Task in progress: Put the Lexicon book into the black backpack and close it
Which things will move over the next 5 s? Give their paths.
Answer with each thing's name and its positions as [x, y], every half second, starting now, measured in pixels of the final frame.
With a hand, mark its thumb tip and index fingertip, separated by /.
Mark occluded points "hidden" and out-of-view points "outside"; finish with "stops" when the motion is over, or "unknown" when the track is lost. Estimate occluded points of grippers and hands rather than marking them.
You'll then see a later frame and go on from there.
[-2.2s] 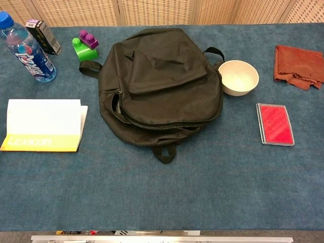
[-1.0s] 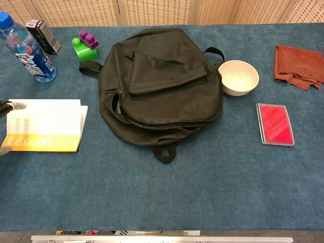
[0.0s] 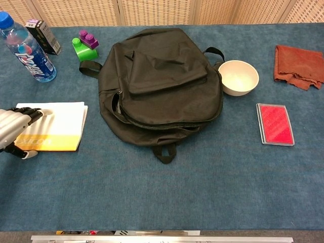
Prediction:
white and yellow Lexicon book: [48, 127] [51, 119] [53, 105] [52, 95] [50, 94] [45, 92] [37, 87] [31, 84] [35, 84] [43, 88] [44, 92]
left robot hand: [36, 152]/[51, 112] [41, 144]/[53, 111] [44, 125]/[53, 99] [41, 109]/[48, 89] [36, 104]/[38, 93] [31, 103]/[29, 97] [22, 99]/[20, 93] [14, 94]/[12, 86] [14, 93]/[11, 84] [22, 99]/[19, 91] [23, 102]/[20, 95]
right robot hand: outside outside outside outside outside outside outside outside [264, 113]/[252, 78] [214, 122]/[200, 93] [189, 127]/[175, 100]

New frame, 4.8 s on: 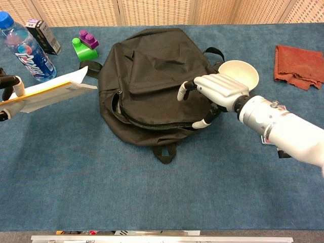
white and yellow Lexicon book: [44, 92] [43, 92] [40, 90] [54, 93] [75, 92] [99, 90] [117, 92] [131, 91] [142, 91] [145, 89] [144, 88]
black backpack: [159, 90] [159, 90] [159, 90] [162, 92] [161, 89] [158, 85] [155, 82] [154, 79] [153, 78] [152, 79] [151, 77]
left robot hand: [24, 102]/[21, 95] [23, 103]/[20, 96] [19, 101]/[16, 93] [34, 104]/[33, 96] [58, 103]/[58, 96] [82, 101]/[83, 94] [104, 104]/[105, 98] [119, 104]/[119, 97] [131, 102]/[131, 96] [139, 99]/[139, 92] [146, 100]/[146, 94]
right robot hand: [193, 126]/[180, 99] [181, 129]/[165, 102] [173, 100]/[162, 89] [165, 70]/[164, 59] [150, 50]/[153, 38] [136, 43]/[140, 29] [128, 36]/[132, 22] [128, 28]/[133, 15] [127, 28]/[132, 14] [124, 29]/[129, 15] [124, 24]/[130, 11]

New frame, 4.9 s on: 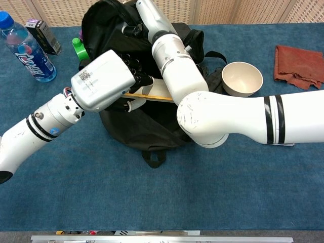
white and yellow Lexicon book: [144, 88] [144, 87] [147, 87] [147, 87] [145, 85] [144, 84] [145, 82] [146, 84] [145, 81] stops
left robot hand: [145, 100]/[145, 94] [149, 102]/[151, 95] [155, 107]/[160, 100] [158, 106]/[163, 99] [155, 102]/[162, 95] [154, 100]/[161, 93] [157, 97]/[164, 89] [156, 100]/[169, 90] [151, 97]/[169, 84] [146, 101]/[169, 78] [133, 103]/[159, 76]
right robot hand: [125, 24]/[130, 11] [124, 23]/[129, 11] [123, 24]/[128, 11] [122, 26]/[127, 12] [121, 27]/[126, 13] [121, 26]/[126, 12] [121, 26]/[127, 12] [122, 23]/[128, 9] [124, 21]/[130, 7] [127, 18]/[132, 3] [130, 17]/[135, 2]

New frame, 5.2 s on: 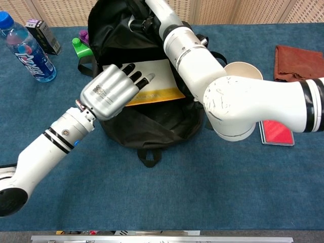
white and yellow Lexicon book: [143, 83] [143, 85] [146, 85] [152, 87] [158, 88] [157, 89] [156, 89] [156, 90] [154, 95] stops
black backpack: [150, 73] [150, 74] [150, 74] [152, 75] [154, 76] [154, 78] [156, 77] [159, 80] [162, 88] [162, 89] [162, 90]
left robot hand: [127, 103]/[154, 75] [114, 104]/[145, 73] [116, 106]/[149, 75] [128, 110]/[160, 78] [140, 113]/[173, 82] [120, 107]/[153, 71] [92, 109]/[121, 71] [61, 107]/[83, 63] [24, 90]/[34, 39] [9, 89]/[14, 36] [2, 87]/[4, 33]
right robot hand: [132, 17]/[137, 1] [132, 20]/[136, 2] [133, 21]/[137, 2] [132, 22]/[137, 4] [131, 23]/[138, 7] [131, 27]/[139, 9] [134, 23]/[142, 5] [139, 30]/[144, 12] [139, 61]/[132, 41] [144, 90]/[128, 55] [140, 117]/[122, 68]

